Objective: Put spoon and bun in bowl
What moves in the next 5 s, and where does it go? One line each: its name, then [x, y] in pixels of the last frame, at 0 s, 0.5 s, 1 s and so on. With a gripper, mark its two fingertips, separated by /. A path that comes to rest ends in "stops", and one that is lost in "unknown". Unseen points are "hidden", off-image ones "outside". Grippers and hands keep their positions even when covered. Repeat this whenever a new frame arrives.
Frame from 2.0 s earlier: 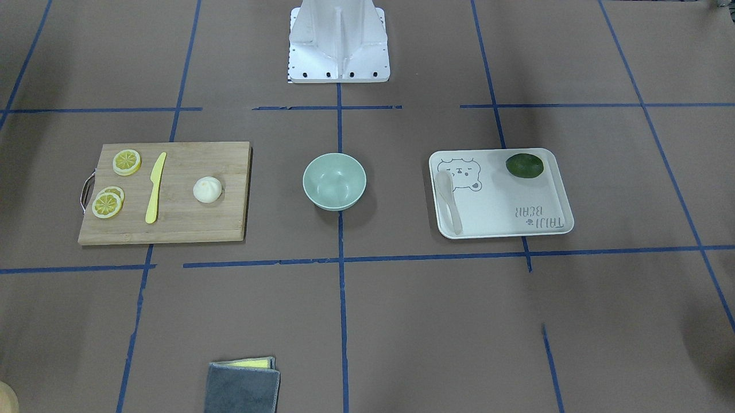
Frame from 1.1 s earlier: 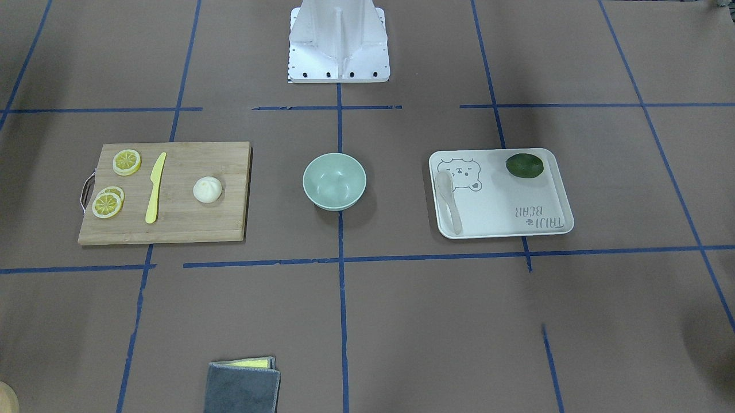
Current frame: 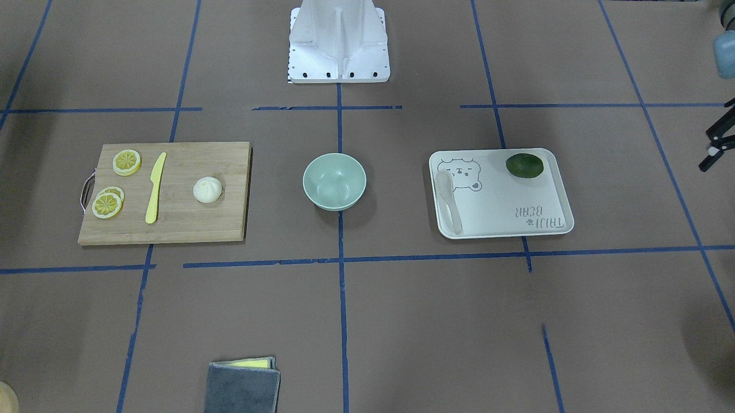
white spoon: [448, 200] [448, 200] [448, 200] [448, 200] [448, 200] [449, 201] [448, 201] [441, 199] [403, 198] [365, 196] [341, 195]
robot's left gripper: outside/[711, 174] [642, 207]/[594, 183] [552, 214]/[509, 209] [492, 208]/[454, 209] [477, 207]/[449, 209] [468, 209]/[448, 210] [460, 210]/[457, 210] [447, 205]/[444, 205] [391, 202]/[388, 203] [351, 195]/[348, 196] [352, 190]/[344, 195]

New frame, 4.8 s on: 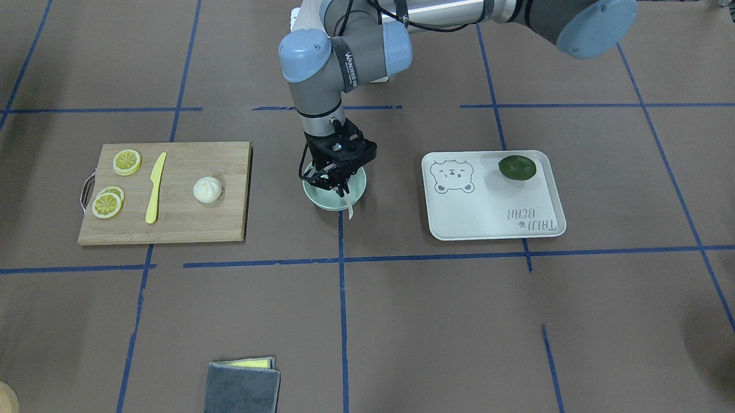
white bun: [207, 189] [207, 189] [207, 189] [207, 189] [207, 189] [207, 189] [207, 189] [207, 189] [208, 189] [209, 188] [226, 183]
robot's left gripper: [349, 192]/[346, 194] [362, 183]/[340, 193] [446, 180]/[398, 181] [657, 214]/[594, 195] outside outside stops
robot's right gripper: outside outside outside outside outside [89, 151]/[39, 167] [187, 174]/[143, 184] [219, 186]/[180, 194] [217, 190]/[187, 196] [209, 192]/[208, 192] [223, 188]/[222, 188]

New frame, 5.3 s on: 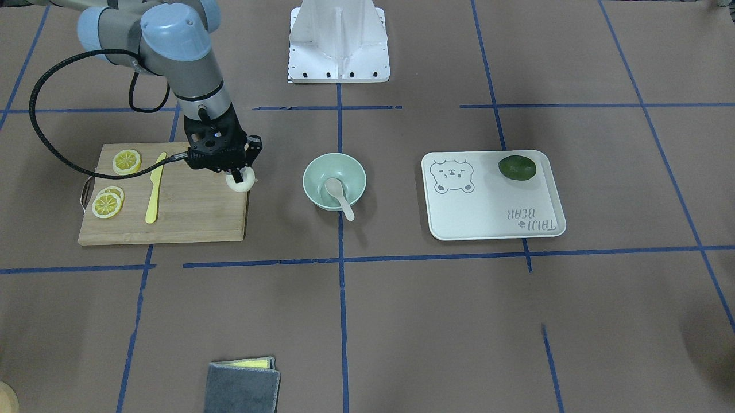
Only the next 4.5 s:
white bun: [240, 179] [284, 179] [328, 179] [345, 180] stops
robot's right gripper: [242, 182]/[241, 182] [315, 175]/[315, 175] [347, 182]/[347, 182] [353, 183]/[335, 183] [322, 191]/[275, 196] [165, 197]/[111, 212] outside outside outside outside

